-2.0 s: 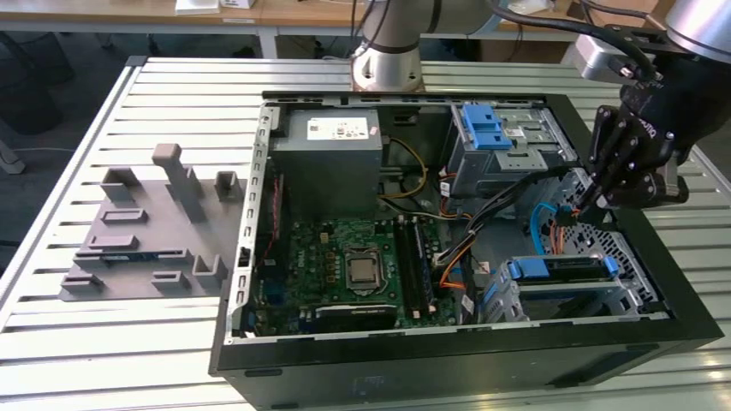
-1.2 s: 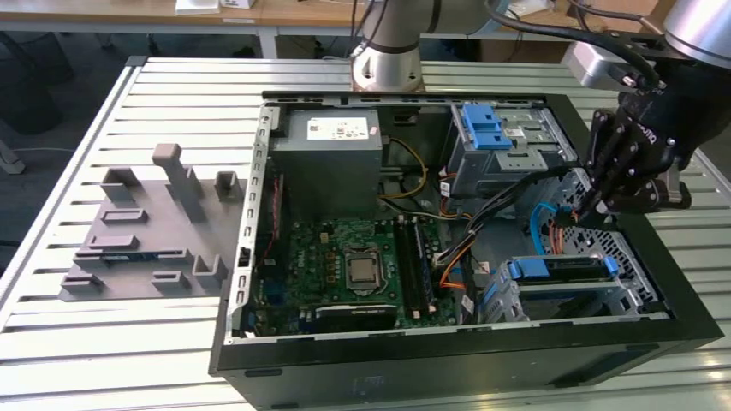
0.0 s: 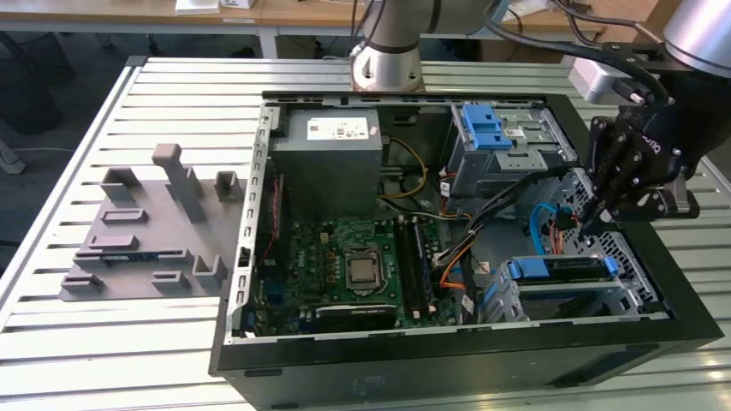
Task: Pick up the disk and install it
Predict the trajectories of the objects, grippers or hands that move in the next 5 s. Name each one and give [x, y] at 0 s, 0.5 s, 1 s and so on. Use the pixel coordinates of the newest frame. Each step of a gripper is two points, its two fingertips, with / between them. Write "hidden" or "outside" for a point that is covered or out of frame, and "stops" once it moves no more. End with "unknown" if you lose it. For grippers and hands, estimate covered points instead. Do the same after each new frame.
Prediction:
gripper: [586, 223]/[589, 228] [583, 222]/[585, 227] [581, 221]/[583, 226] [584, 228]/[587, 233] [588, 235]/[590, 240] [587, 237]/[590, 243] [588, 240]/[590, 246] [588, 242]/[590, 248] [586, 243]/[589, 249] [585, 247]/[587, 252] [583, 249]/[586, 254]

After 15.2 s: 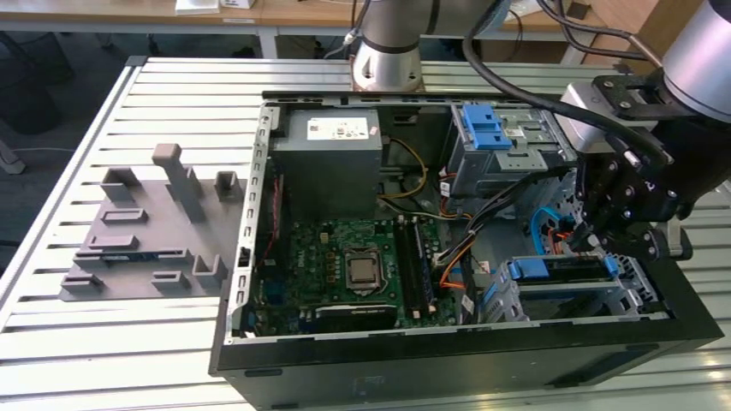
gripper: [576, 246]/[577, 246] [572, 244]/[572, 244] [570, 240]/[571, 241] [562, 240]/[563, 241] [560, 235]/[560, 235] [558, 228]/[559, 228] [556, 220]/[558, 223] [552, 211]/[557, 220] [551, 210]/[557, 222] stops

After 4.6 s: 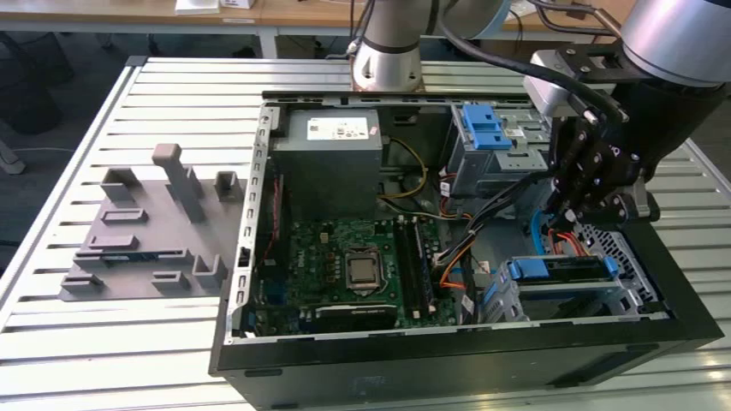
gripper: [549, 212]/[555, 225] [549, 215]/[554, 227] [550, 219]/[552, 223] [547, 215]/[549, 220] [548, 218]/[549, 223] [548, 222]/[550, 227] [547, 225]/[549, 230] [547, 228]/[549, 233] [549, 234]/[551, 239] [550, 239]/[552, 244] [551, 244]/[553, 249]

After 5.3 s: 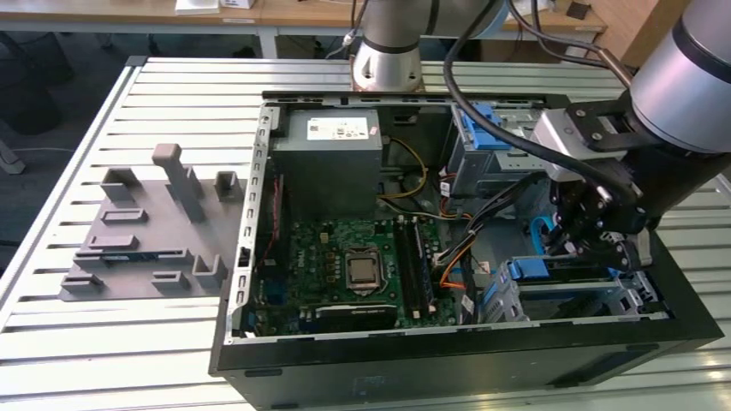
gripper: [551, 245]/[554, 250] [552, 248]/[554, 253] [553, 252]/[556, 257] [555, 255]/[557, 260] [555, 256]/[558, 260] stops

